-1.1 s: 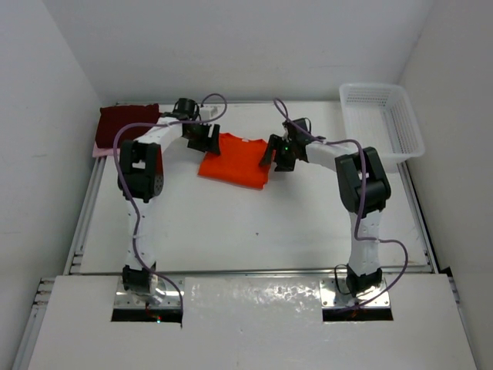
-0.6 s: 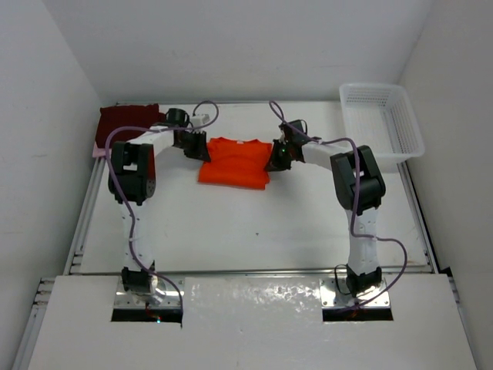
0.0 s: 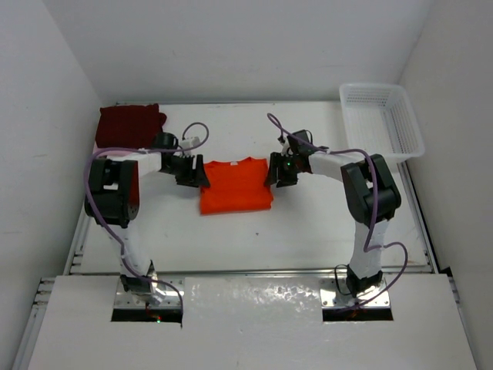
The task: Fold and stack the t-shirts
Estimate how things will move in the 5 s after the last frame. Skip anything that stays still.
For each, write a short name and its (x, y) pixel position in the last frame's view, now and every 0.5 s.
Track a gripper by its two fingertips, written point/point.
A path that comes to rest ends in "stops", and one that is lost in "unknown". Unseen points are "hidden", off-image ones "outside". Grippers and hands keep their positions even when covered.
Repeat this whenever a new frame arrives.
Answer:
orange t-shirt: (236, 187) (236, 187) (232, 188) (208, 172) (186, 146) (165, 126) (152, 122) (141, 118) (132, 116) (130, 117) (128, 118)
robot's left gripper: (199, 186)/(209, 185) (211, 187)/(216, 186) (210, 188)/(210, 187) (184, 161)/(185, 161) (167, 131)/(168, 131) (151, 109)/(152, 109) (126, 98)/(128, 99) (111, 92)/(112, 93) (90, 106)/(103, 110) (73, 110)/(94, 114) (82, 112)/(99, 113)
robot's right gripper: (266, 184)/(277, 186) (261, 185)/(265, 186) (263, 186)/(266, 187) (277, 185)/(285, 186) (281, 186)/(289, 187) (284, 187)/(292, 187) (286, 187)/(294, 187) (287, 189)/(294, 189) (286, 188)/(294, 188) (286, 187)/(294, 187) (287, 184)/(294, 184)

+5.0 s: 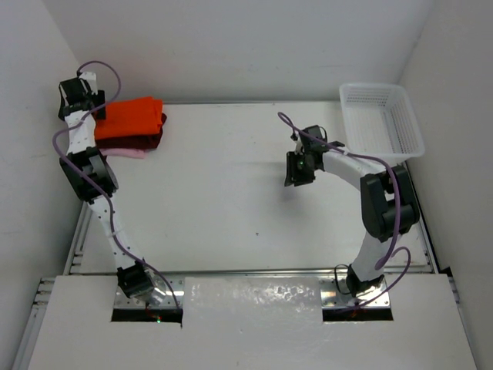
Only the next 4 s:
robot's left gripper: (82, 113)/(99, 114) (70, 122)/(88, 122) (63, 101)/(82, 102) (85, 113)/(103, 115) (72, 105)/(96, 103) (85, 103)/(116, 111) (134, 240)/(156, 250) (128, 232)/(150, 243) (127, 231)/(150, 242)
robot's right gripper: (287, 184)/(294, 184) (285, 173)/(292, 172) (284, 176)/(292, 176) (286, 177)/(293, 176) (287, 173)/(297, 173) (297, 188)/(314, 186) (296, 198)/(320, 196) (298, 201)/(322, 199) (299, 198)/(324, 196)

